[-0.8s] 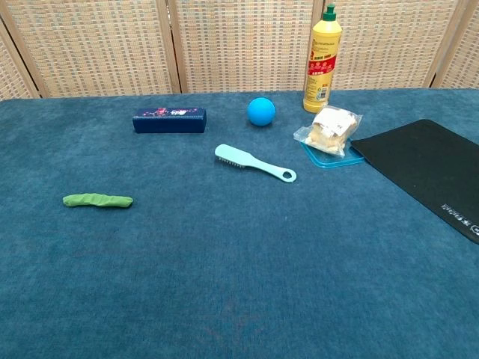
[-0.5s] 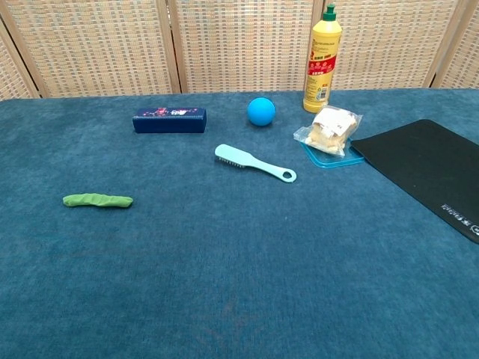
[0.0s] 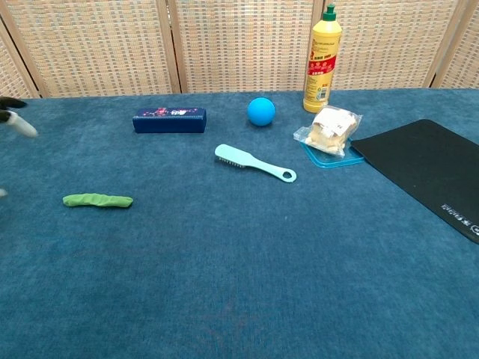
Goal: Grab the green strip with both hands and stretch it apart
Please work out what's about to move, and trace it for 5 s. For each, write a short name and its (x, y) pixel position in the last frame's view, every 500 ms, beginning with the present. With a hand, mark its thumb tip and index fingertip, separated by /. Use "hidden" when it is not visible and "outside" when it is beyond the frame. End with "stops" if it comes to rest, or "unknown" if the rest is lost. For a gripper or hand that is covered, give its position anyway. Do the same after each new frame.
green clay strip: (98, 200) (98, 200) (98, 200) (98, 201) (99, 200) (102, 197) (108, 171) (141, 128) (198, 126) (254, 129) (282, 142)
left robot hand: (6, 193)/(36, 135) (53, 199)/(70, 171) (70, 203)/(81, 187) (75, 206)/(83, 193) (78, 204)/(85, 193) (80, 199)/(85, 189) (83, 174)/(91, 165) (117, 144)/(123, 132) (174, 145)/(179, 134) (227, 148)/(232, 139) (253, 158)/(257, 147)
right robot hand: outside outside outside outside outside outside outside (478, 105)/(472, 44) (420, 128)/(390, 69) (360, 150)/(310, 95) (321, 153)/(281, 109)

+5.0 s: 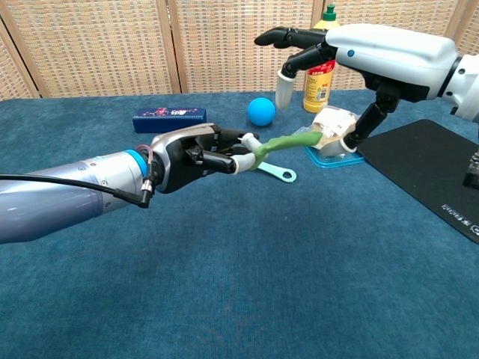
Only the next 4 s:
green clay strip: (285, 143) (295, 141) (293, 139) (293, 137) (295, 136) (296, 130) (294, 118) (309, 101) (394, 100)
left robot hand: (255, 159)/(260, 148) (266, 158)/(270, 148) (268, 160)/(273, 150) (270, 161)/(275, 152) (272, 161)/(277, 152) (254, 156)/(258, 147) (210, 144)/(215, 137) (111, 119)/(118, 114) (15, 96)/(23, 93)
right robot hand: (320, 153)/(281, 108) (316, 150)/(285, 110) (311, 142)/(288, 112) (307, 136)/(296, 117) (309, 135)/(305, 122) (322, 126)/(319, 115) (347, 108)/(345, 99) (396, 86)/(394, 79) (441, 76)/(439, 70)

